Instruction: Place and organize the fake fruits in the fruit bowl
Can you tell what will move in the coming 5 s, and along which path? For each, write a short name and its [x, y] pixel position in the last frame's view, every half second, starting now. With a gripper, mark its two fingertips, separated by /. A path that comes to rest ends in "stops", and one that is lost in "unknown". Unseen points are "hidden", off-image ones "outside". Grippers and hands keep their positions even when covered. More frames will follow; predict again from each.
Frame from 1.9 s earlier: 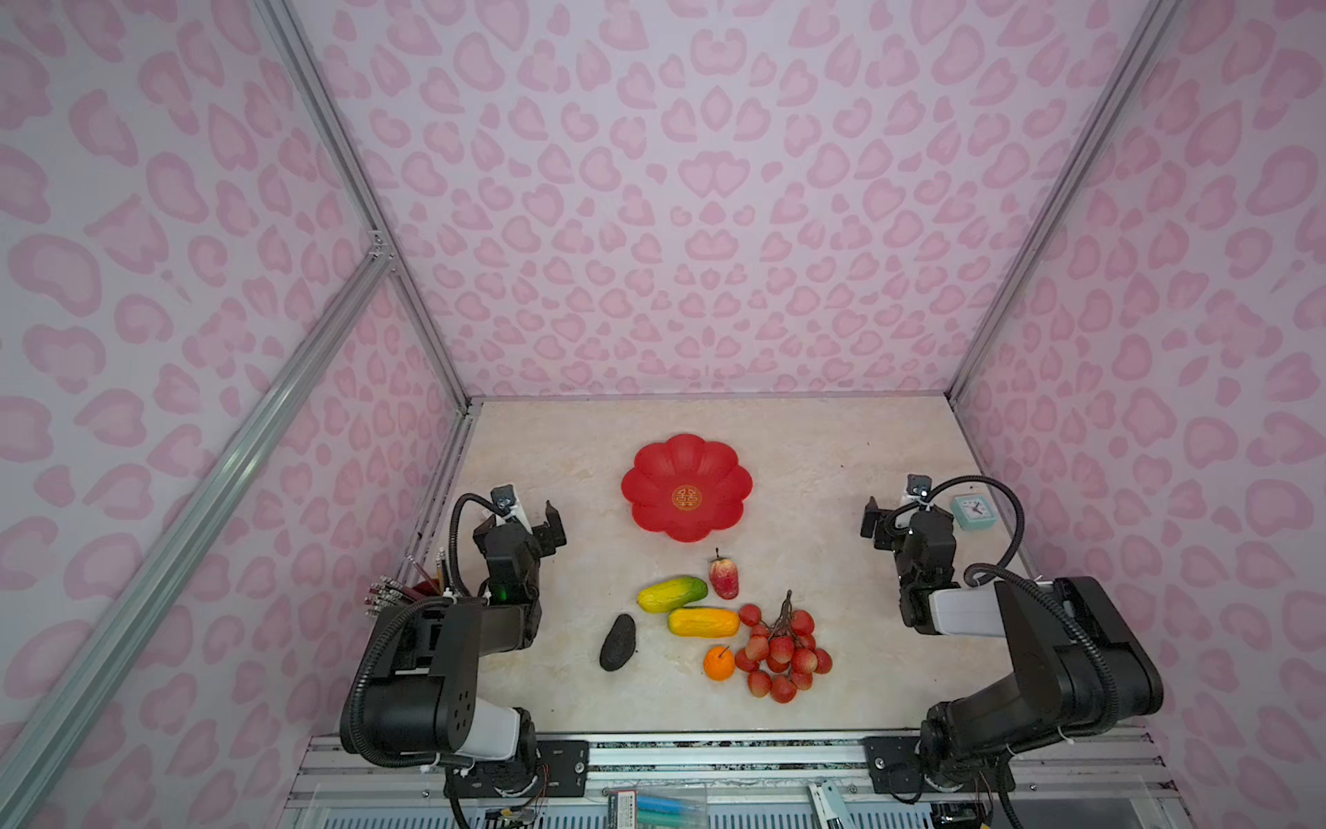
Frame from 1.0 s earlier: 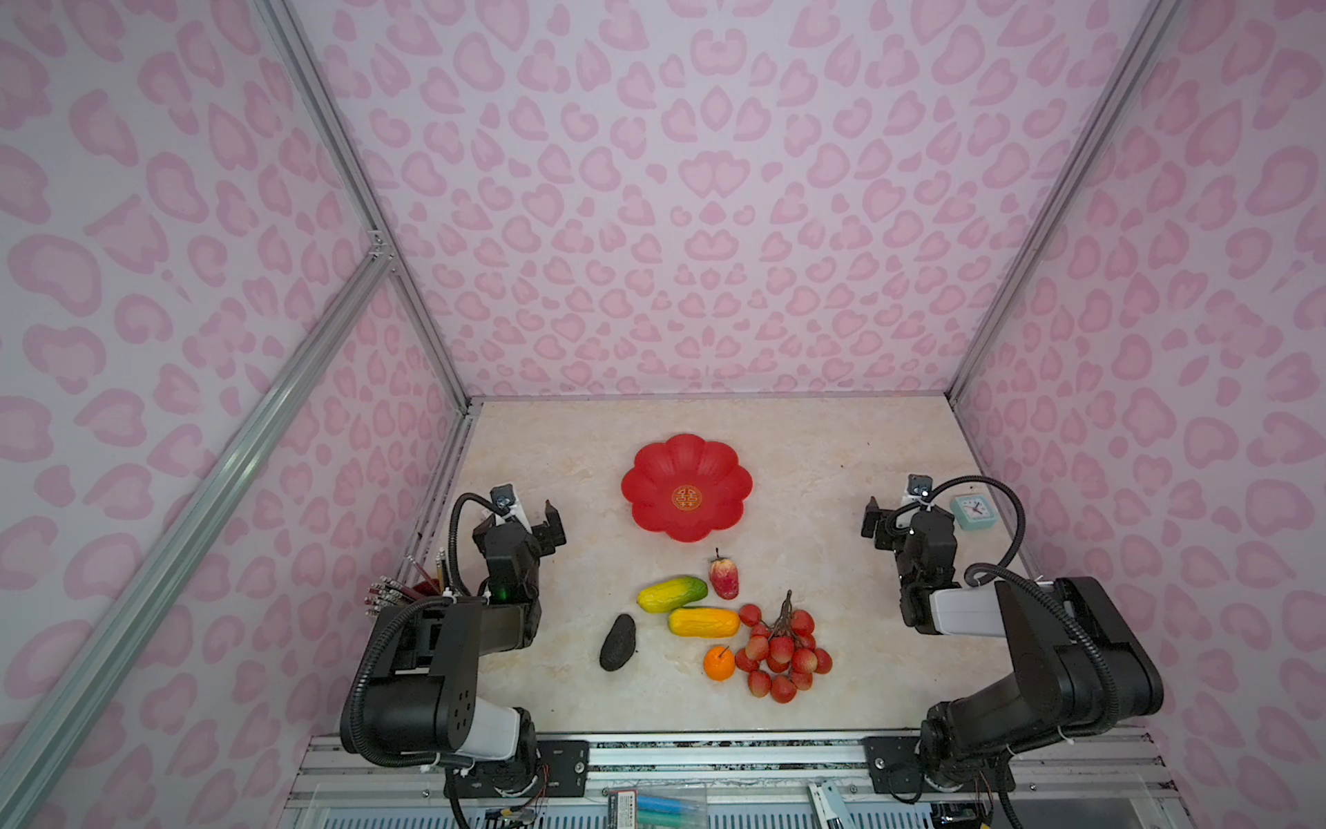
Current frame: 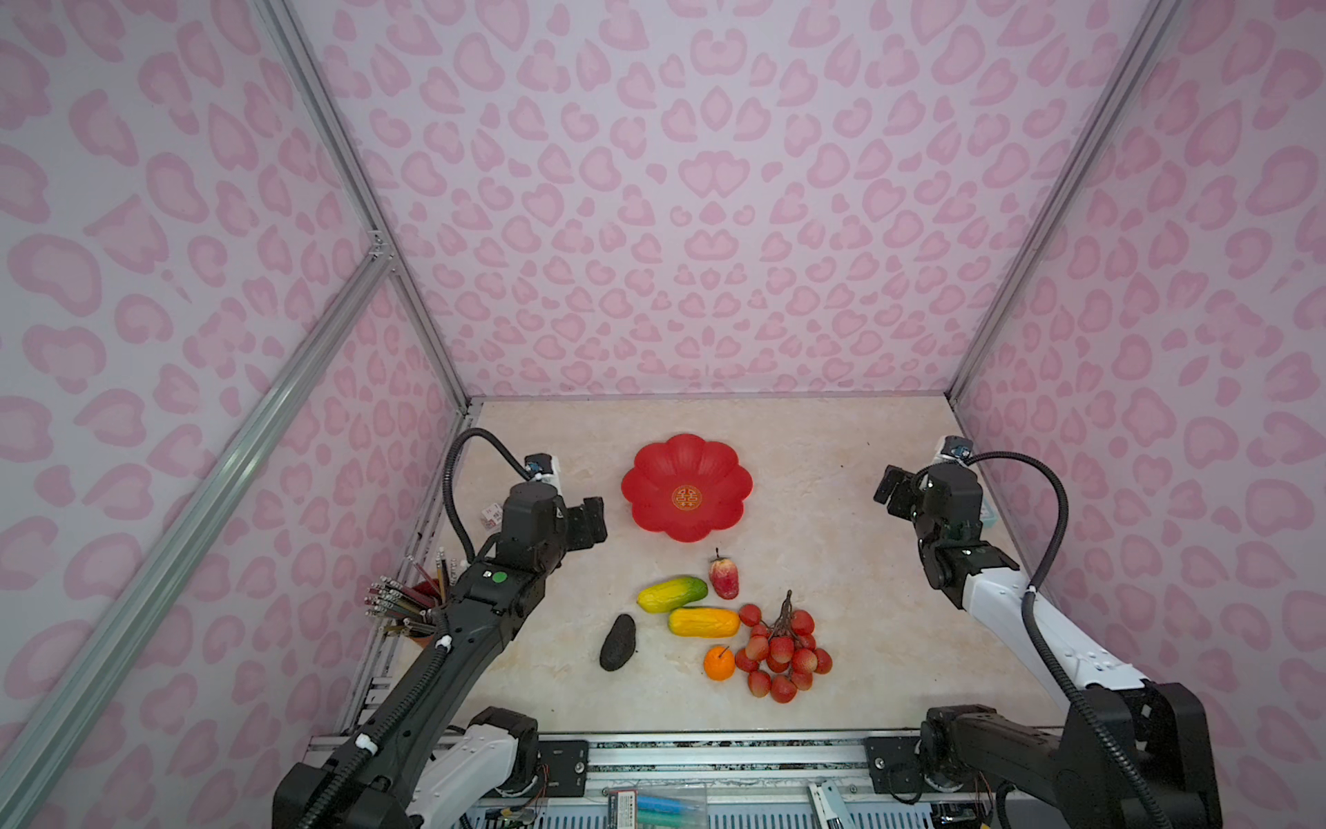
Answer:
dark avocado: [617, 642] [617, 642] [617, 642] [650, 525] [684, 490] [703, 502] stops
red-yellow apple: [723, 574] [723, 574] [723, 574] [723, 574] [723, 574] [723, 574] [718, 547] [677, 496] stops
robot's left gripper: [553, 507]/[599, 500] [595, 629]/[642, 628] [609, 631]/[634, 630] [638, 493]/[662, 494] [650, 485]/[683, 486] [619, 461]/[659, 460] [576, 537]/[619, 530] [596, 561]/[637, 559] [616, 577]/[656, 582] [646, 562]/[683, 574] [661, 579]/[688, 591]
robot's right gripper: [888, 469]/[941, 487] [850, 484]/[900, 496] [848, 479]/[897, 491] [776, 493]/[820, 492] [728, 549]/[764, 543] [707, 577]/[737, 571] [713, 554]/[729, 551] [670, 487]/[686, 484] [656, 490]/[684, 485] [706, 458]/[750, 456] [746, 463]/[789, 466]

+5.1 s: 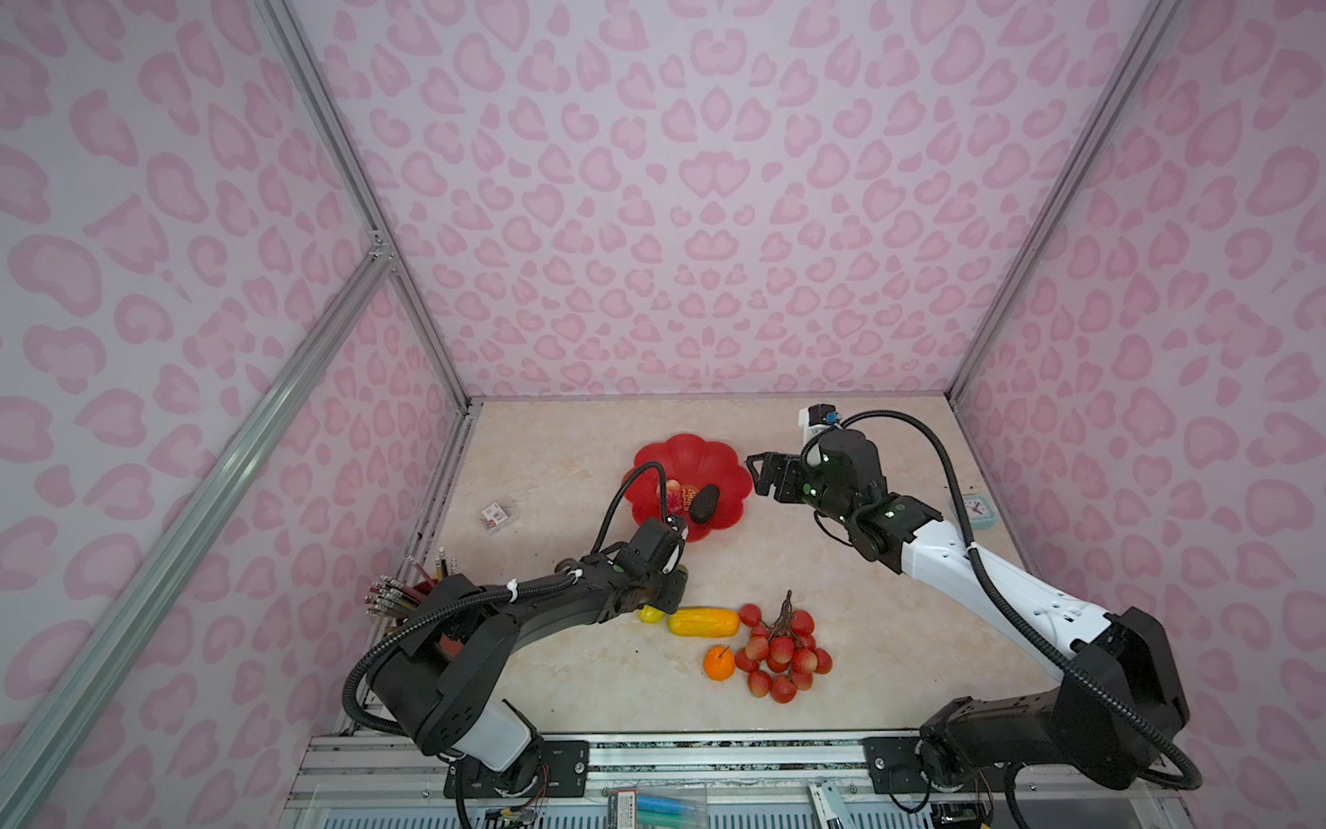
green-yellow mango: [661, 597] [641, 529] [646, 488] [660, 489] stops
long yellow fruit: [704, 622] [704, 622] [704, 622] [704, 622] [703, 622] [710, 600] [711, 525] [709, 467] [717, 477] stops
robot's left gripper: [663, 579]/[682, 588] [626, 501]/[647, 504] [639, 467]/[659, 468] [631, 452]/[665, 450] [549, 484]/[596, 469] [522, 518]/[570, 496] [555, 547]/[597, 532] [622, 574]/[662, 578] [667, 610]/[704, 630] [697, 638]/[731, 669] [712, 646]/[733, 664]
robot's right gripper: [748, 460]/[792, 464] [757, 460]/[799, 466] [764, 486]/[806, 490] [728, 527]/[768, 512] [680, 643]/[701, 601] [675, 613]/[683, 598] [684, 481]/[697, 473] [689, 449]/[701, 443] [700, 435]/[744, 423] [759, 462]/[807, 459] [783, 467]/[831, 468]

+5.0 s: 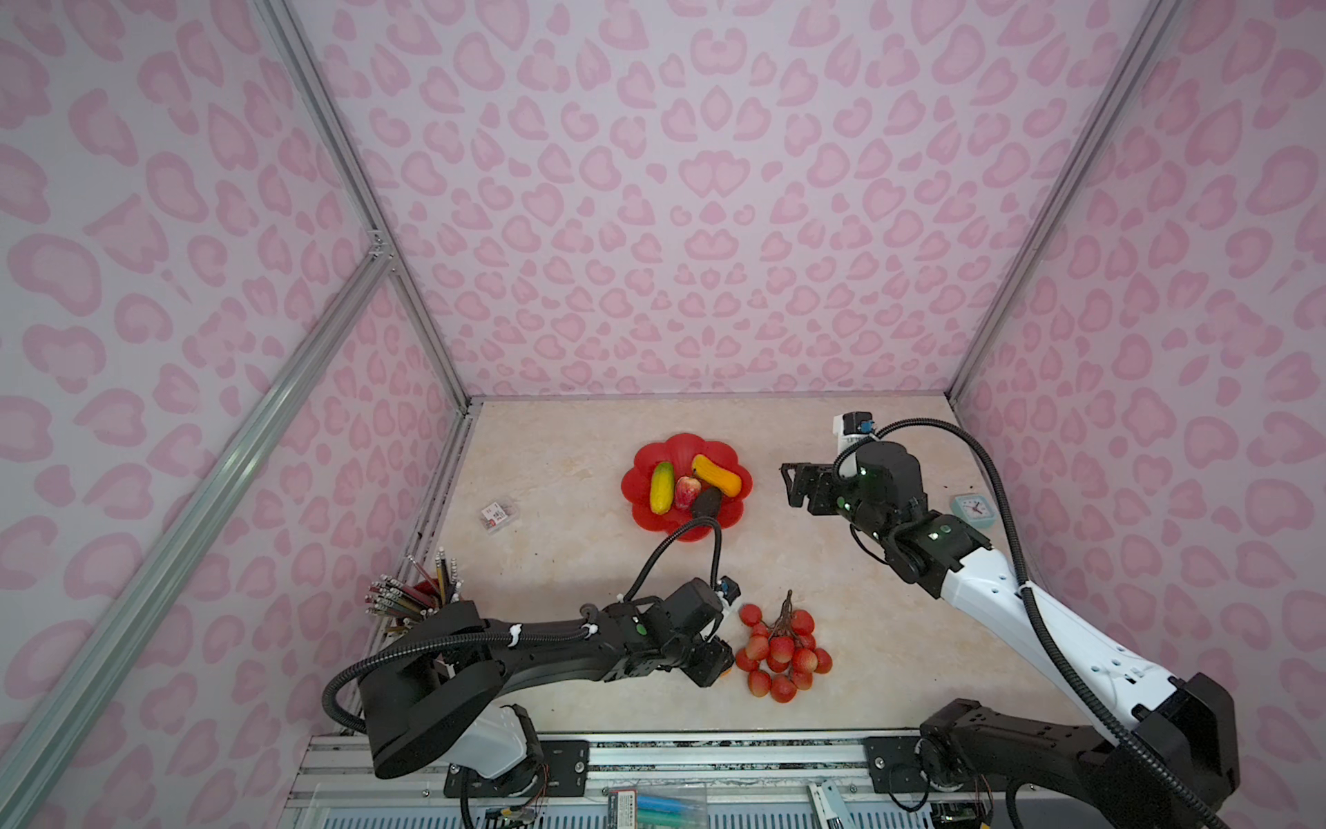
small orange: [717, 659] [696, 582] hidden hidden [677, 516] stops
bunch of red grapes: [781, 649] [781, 649] [781, 649] [781, 649] [781, 649] [777, 639] [763, 609] [718, 526] [684, 493] stops
robot's left gripper: [712, 646]/[732, 663] [667, 519]/[691, 529] [665, 503]/[688, 510] [656, 482]/[692, 491] [591, 482]/[643, 485] [555, 511]/[610, 506] [550, 521]/[605, 515] [553, 527]/[607, 523] [556, 527]/[609, 524] [548, 523]/[603, 519] [517, 523]/[572, 513]
robot's right gripper: [784, 467]/[832, 469] [785, 473]/[832, 477] [788, 485]/[834, 489] [773, 533]/[815, 532] [773, 593]/[805, 590] [773, 595]/[789, 594] [765, 559]/[768, 558] [716, 460]/[718, 460] [683, 437]/[685, 437] [686, 412]/[727, 412] [835, 475]/[891, 477]

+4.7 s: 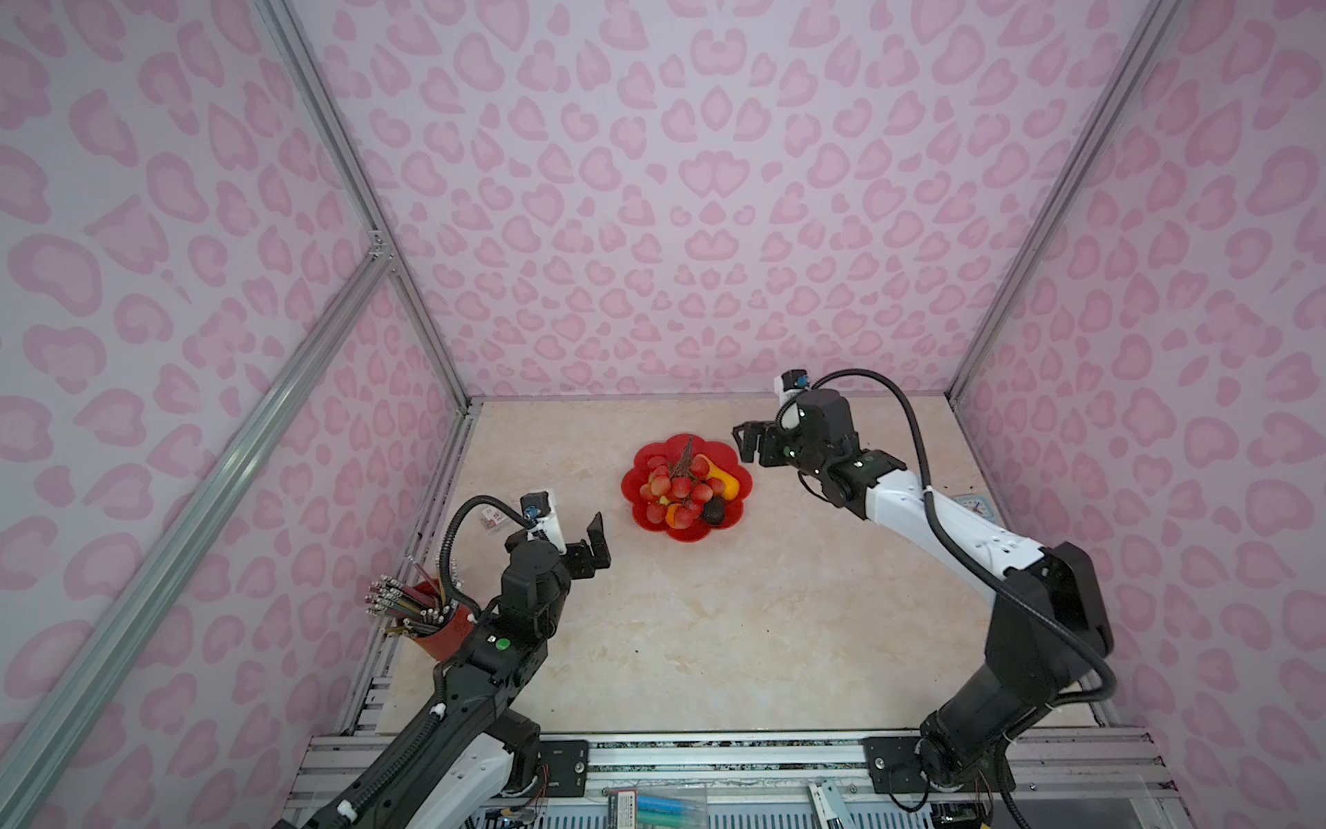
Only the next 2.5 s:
robot's left gripper: [542, 521]/[599, 516] [487, 521]/[542, 505] stops
robot's right gripper: [734, 432]/[780, 429] [887, 505]/[944, 516] [875, 505]/[930, 512] [877, 500]/[931, 507] stops

